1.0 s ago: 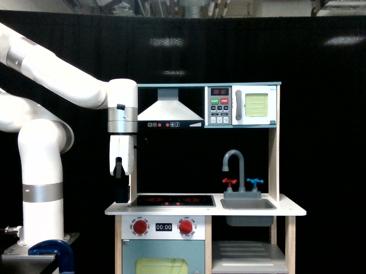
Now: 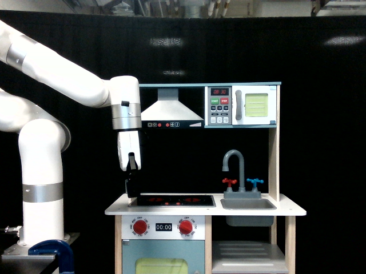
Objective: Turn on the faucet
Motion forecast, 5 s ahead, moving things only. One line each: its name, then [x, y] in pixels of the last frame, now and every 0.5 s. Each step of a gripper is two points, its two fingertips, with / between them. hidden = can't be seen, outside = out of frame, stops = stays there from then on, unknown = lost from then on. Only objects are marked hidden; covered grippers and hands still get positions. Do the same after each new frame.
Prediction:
gripper: [131, 188]/[134, 193] [136, 184]/[155, 190] [143, 178]/[171, 182] [150, 173]/[180, 177] [151, 175]/[181, 178] [152, 175]/[181, 176] [154, 172]/[183, 173] [159, 168]/[187, 169] [178, 160]/[203, 161] [189, 157]/[213, 158] [194, 160]/[219, 161]

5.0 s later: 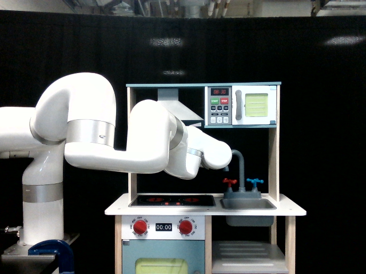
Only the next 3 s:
gray faucet spout: [236, 167] [236, 167] [237, 167] [244, 168] stops
gripper: [194, 160]/[219, 161] [201, 163]/[226, 164] [208, 165]/[233, 166] [216, 164]/[242, 165] [216, 164]/[242, 165] [207, 162]/[234, 163] [191, 158]/[218, 159]

